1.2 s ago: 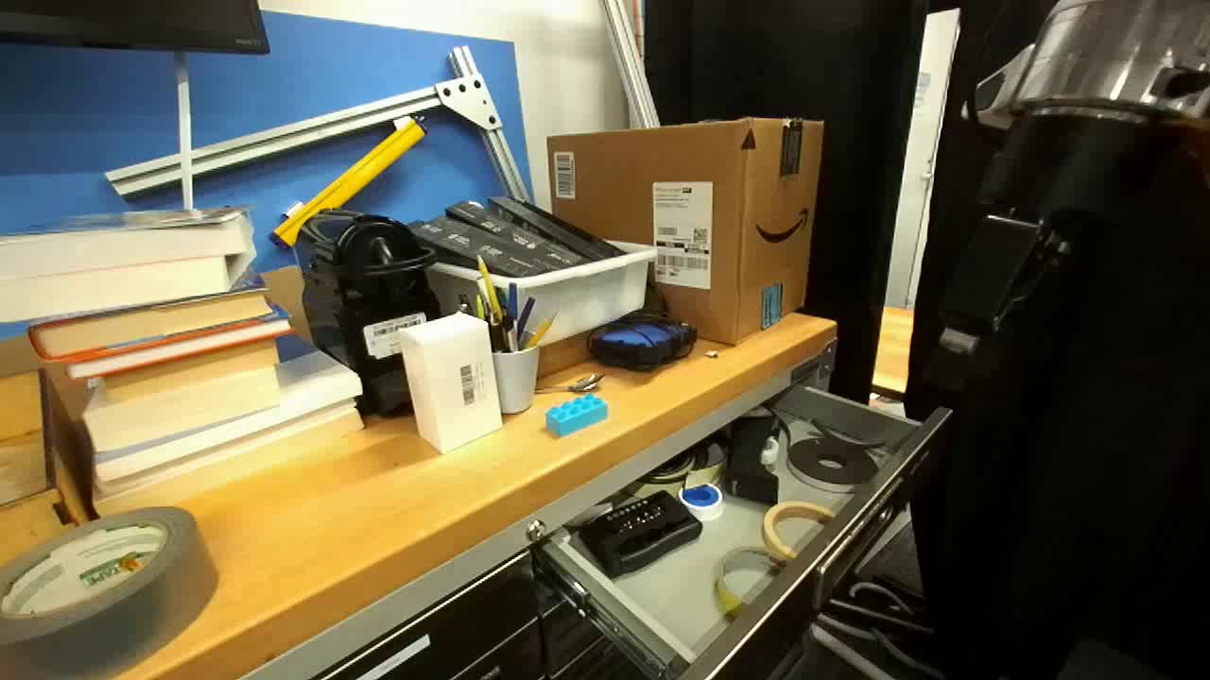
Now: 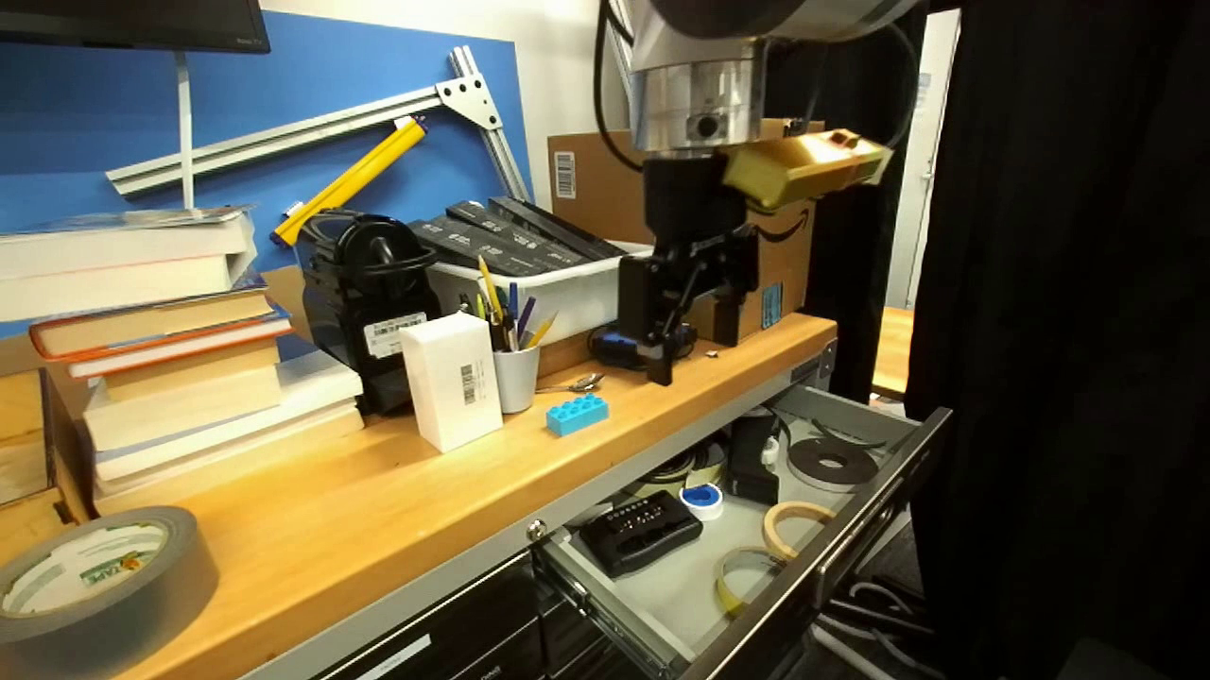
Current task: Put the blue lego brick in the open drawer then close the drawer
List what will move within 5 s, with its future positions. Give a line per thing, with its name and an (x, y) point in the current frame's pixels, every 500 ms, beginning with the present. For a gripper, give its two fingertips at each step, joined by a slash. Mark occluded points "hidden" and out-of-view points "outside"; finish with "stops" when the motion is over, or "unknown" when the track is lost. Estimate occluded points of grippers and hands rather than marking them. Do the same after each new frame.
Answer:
blue lego brick: (577, 414) (577, 414) (577, 414) (597, 408) (692, 438) (746, 512) (751, 576) (744, 571) (716, 552) (674, 525) hidden
grey metal drawer with black front: (745, 529) (745, 529) (745, 529) (745, 529) (745, 529) (745, 529) (745, 529) (738, 525) (712, 511) (674, 492) (638, 473)
gripper: (724, 344)/(664, 380) (640, 389)/(575, 417) (615, 403)/(552, 428) (614, 408)/(567, 424) (722, 428)/(673, 448) (807, 483)/(740, 515) (924, 505)/(872, 541) (941, 555)/(887, 604) (873, 548)/(809, 593) (803, 495)/(740, 542) (746, 530)/(689, 587)

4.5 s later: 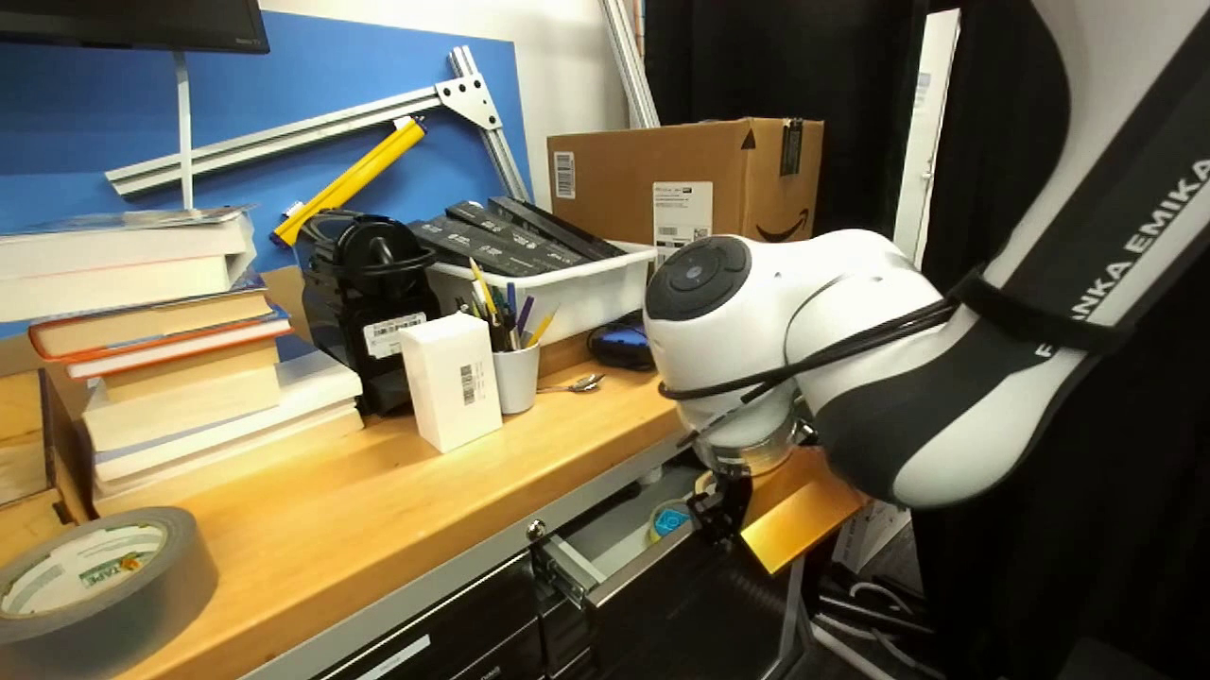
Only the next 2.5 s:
grey metal drawer with black front: (671, 491) (636, 472) (628, 467) stops
gripper: (798, 493)/(735, 540) (742, 532)/(684, 589) (681, 515)/(626, 567) (676, 508)/(618, 556) (721, 520)/(655, 566) (694, 479)/(618, 502)

